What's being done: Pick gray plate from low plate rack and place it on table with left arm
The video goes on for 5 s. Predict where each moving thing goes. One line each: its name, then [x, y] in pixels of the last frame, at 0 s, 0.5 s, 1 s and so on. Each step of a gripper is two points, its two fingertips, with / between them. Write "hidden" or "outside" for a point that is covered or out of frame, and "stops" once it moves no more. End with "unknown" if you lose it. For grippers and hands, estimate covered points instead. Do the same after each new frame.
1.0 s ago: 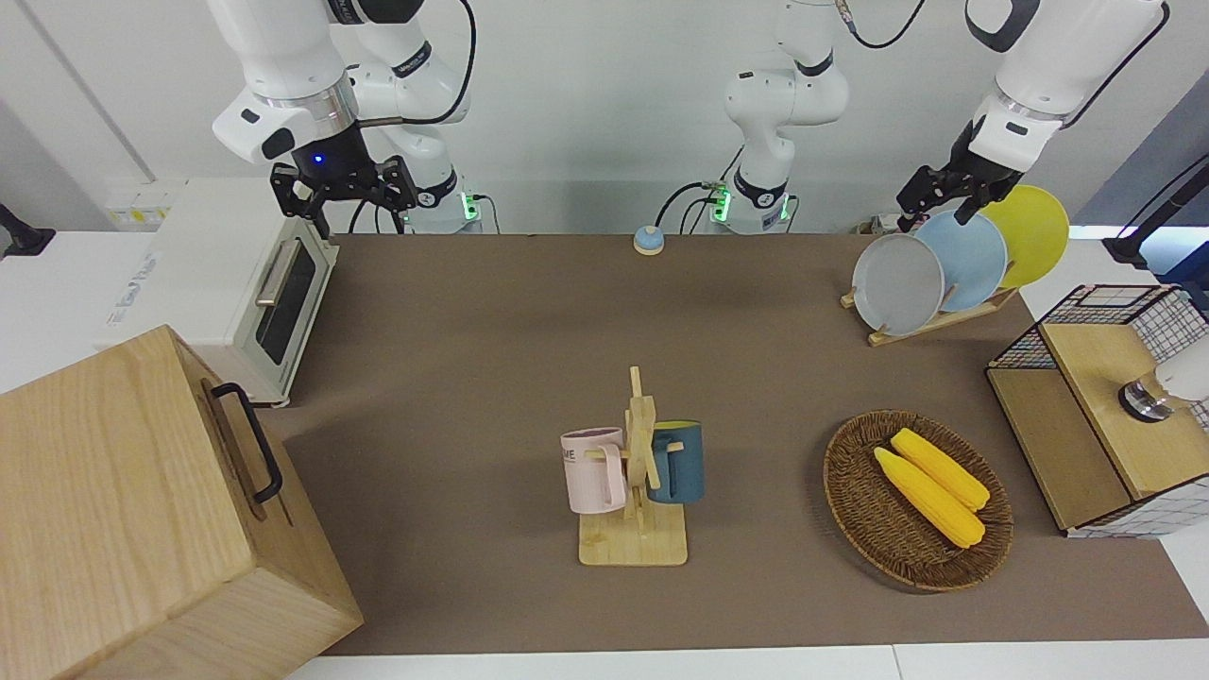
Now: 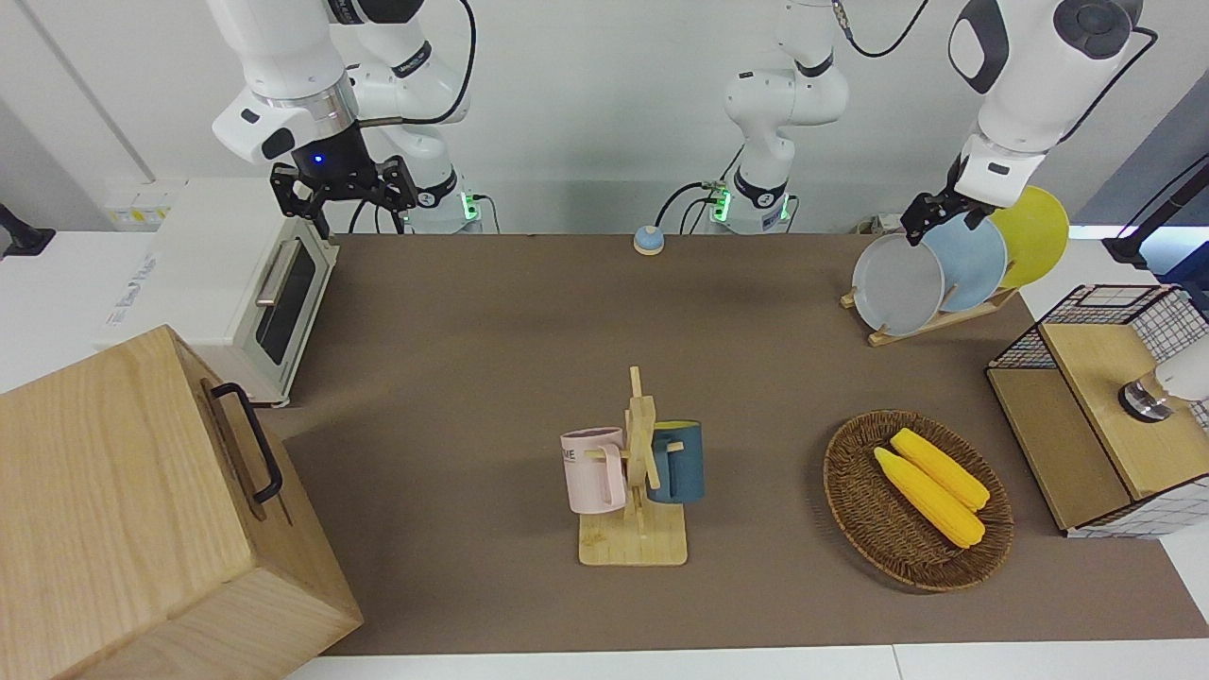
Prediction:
gray plate: [897, 283] [897, 283] [897, 283] [897, 283] [897, 283] [898, 283] [903, 282] [907, 277] [877, 274] [846, 274] [811, 281]
robot's left gripper: [914, 241]/[968, 225] [922, 242]/[977, 222] [905, 251]/[958, 234] [915, 254]/[954, 240] [920, 257]/[934, 252] [921, 257]/[927, 254] [924, 256]/[931, 253] [937, 245]/[944, 242] [919, 238]/[925, 235] [874, 246]/[880, 245] [821, 261]/[826, 260]

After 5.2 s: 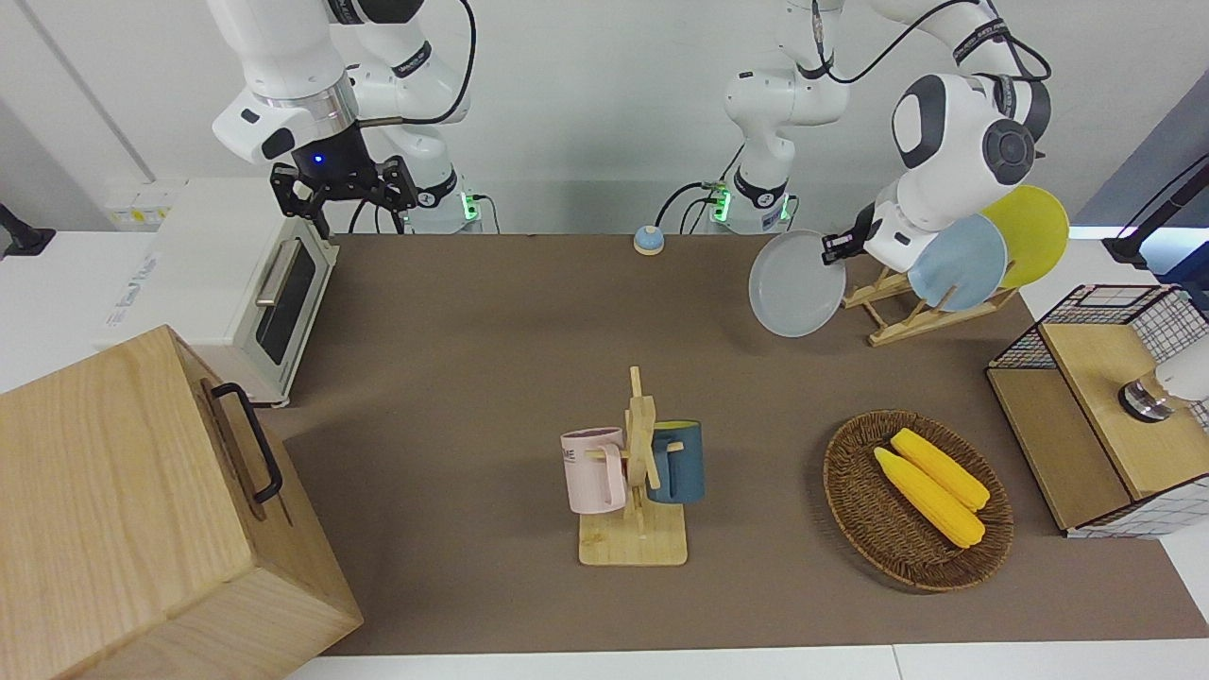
gray plate: [797, 283] [769, 289] [755, 294] [749, 303] [744, 313] [739, 322] stops
robot's left gripper: [803, 267]/[808, 266] [785, 277]/[791, 276] [780, 284]/[785, 284] [778, 287]/[784, 286] [765, 304]/[794, 300] [768, 305]/[800, 300] [787, 311]/[826, 304] [809, 311]/[859, 302] [832, 290]/[884, 279] [844, 267]/[898, 255] [860, 245]/[914, 232]

